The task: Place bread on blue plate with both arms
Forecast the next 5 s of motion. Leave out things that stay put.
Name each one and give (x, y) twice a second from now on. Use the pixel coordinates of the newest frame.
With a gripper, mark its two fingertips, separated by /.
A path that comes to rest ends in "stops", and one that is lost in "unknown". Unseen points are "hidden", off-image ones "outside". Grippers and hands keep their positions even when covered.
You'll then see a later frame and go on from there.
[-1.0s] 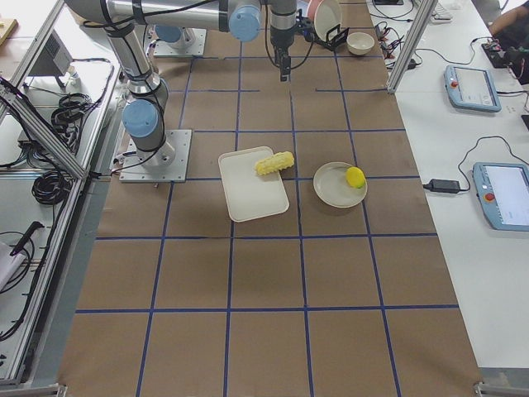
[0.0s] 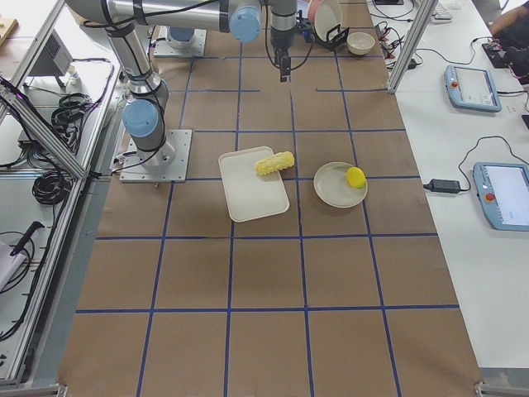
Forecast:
yellow bread roll: (274, 163) (274, 163) (274, 163) (274, 163) (274, 163) (274, 163) (275, 161) (278, 157) (280, 153) (282, 133) (282, 105)
blue plate: (295, 8) (295, 8) (295, 8) (295, 8) (295, 8) (295, 8) (292, 8) (285, 8) (278, 8) (282, 29) (291, 61)
left gripper: (283, 82)/(285, 76) (284, 84)/(285, 78) (284, 90)/(286, 84) (284, 100)/(286, 94) (284, 127)/(284, 120) (284, 154)/(282, 146) (283, 167)/(280, 159) (283, 162)/(281, 154) (283, 157)/(281, 150) (282, 136)/(282, 129) (281, 107)/(284, 100)

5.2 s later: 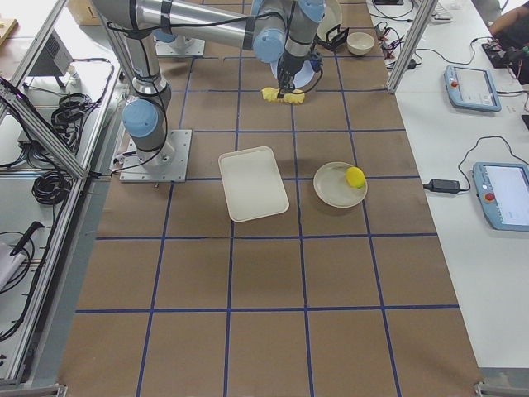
yellow bread roll: (283, 96) (281, 92) (279, 89) (282, 87) (292, 86) (296, 87) stops
blue plate: (294, 71) (294, 77) (294, 84) stops
left gripper: (281, 98)/(284, 91) (279, 94)/(282, 88) (276, 91)/(280, 84) (280, 89)/(283, 83) (290, 89)/(292, 83) (296, 88)/(298, 81) (301, 85)/(303, 79) (299, 82)/(301, 76) (296, 79)/(298, 72) (284, 77)/(286, 70) (284, 72)/(286, 65)
right gripper: (293, 57)/(293, 60) (293, 63)/(293, 66) (293, 69)/(293, 72) (292, 69)/(292, 73) (292, 62)/(292, 68) (293, 56)/(293, 61) (295, 49)/(295, 55) outside outside outside outside

